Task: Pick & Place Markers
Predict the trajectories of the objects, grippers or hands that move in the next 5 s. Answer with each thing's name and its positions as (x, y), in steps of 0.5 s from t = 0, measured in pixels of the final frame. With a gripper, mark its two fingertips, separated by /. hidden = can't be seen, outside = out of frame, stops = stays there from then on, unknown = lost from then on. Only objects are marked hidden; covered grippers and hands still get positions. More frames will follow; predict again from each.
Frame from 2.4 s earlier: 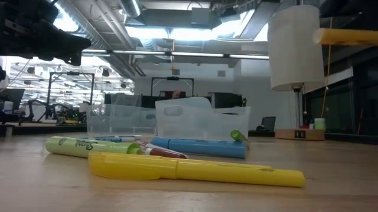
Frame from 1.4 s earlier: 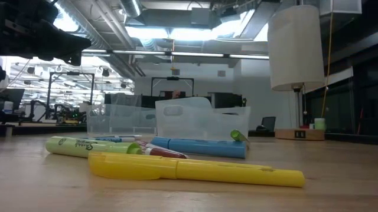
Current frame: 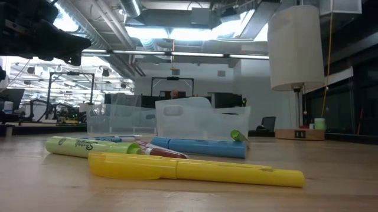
robot's right gripper: outside outside outside outside outside outside/(291, 19) outside/(253, 12) (285, 28)/(261, 36) (256, 47)/(237, 51) (247, 77)/(228, 78) (240, 99)/(220, 97)

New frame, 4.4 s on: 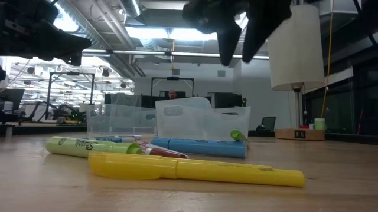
green-capped pen: (242, 138) (242, 138) (242, 138) (242, 138) (242, 138) (242, 138) (241, 138) (241, 138) (239, 139) (235, 140) (233, 133)
robot's right gripper: (243, 67)/(224, 69) (246, 96)/(226, 95) (248, 118)/(228, 115) (238, 117)/(218, 113) (249, 134)/(229, 131) (243, 134)/(223, 130) (246, 145)/(226, 140) (242, 144)/(223, 140) (239, 147)/(221, 142) (234, 145)/(230, 144) (233, 141)/(229, 140)

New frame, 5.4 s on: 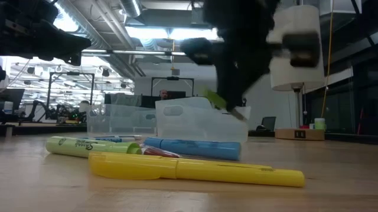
green-capped pen: (226, 105) (190, 63) (155, 20) (141, 8) (145, 8) (158, 9) (171, 8) (183, 6) (196, 4) stops
robot's right gripper: (220, 107)/(216, 106) (171, 25)/(168, 25) outside outside outside outside/(154, 0) outside outside stops

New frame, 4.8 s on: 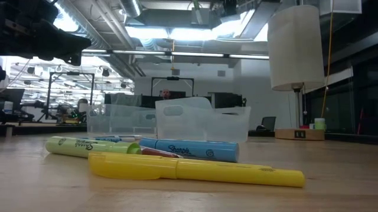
green-capped pen: (196, 4) (196, 1) (196, 1) (196, 1) (196, 0) (196, 0) (196, 0) (196, 0) (192, 0) (183, 0) (182, 0)
robot's left gripper: (91, 45)/(91, 45) (93, 29)/(92, 29) outside outside outside outside outside outside outside outside outside

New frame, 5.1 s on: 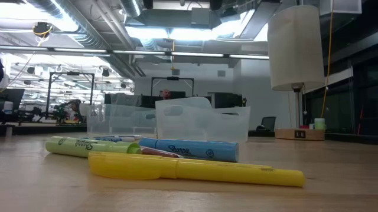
green-capped pen: (182, 0) (182, 0) (182, 0) (182, 0) (171, 7) (159, 32) (145, 60) (133, 78) (125, 94) (121, 110) (121, 111)
robot's left gripper: outside outside outside outside outside (167, 26)/(167, 25) (152, 56)/(153, 55) (136, 73)/(137, 72) (133, 92)/(135, 92) (132, 106)/(133, 106) (132, 108)/(133, 108)

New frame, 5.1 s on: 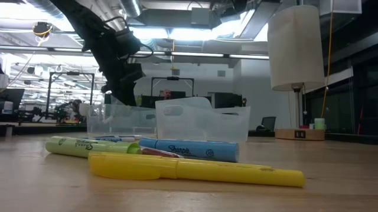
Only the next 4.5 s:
green-capped pen: (121, 111) (126, 131) stops
robot's left gripper: (132, 108)/(133, 108) (131, 108)/(134, 108) (136, 97)/(138, 96) (145, 62)/(145, 62) (151, 6)/(151, 6) outside outside outside outside outside

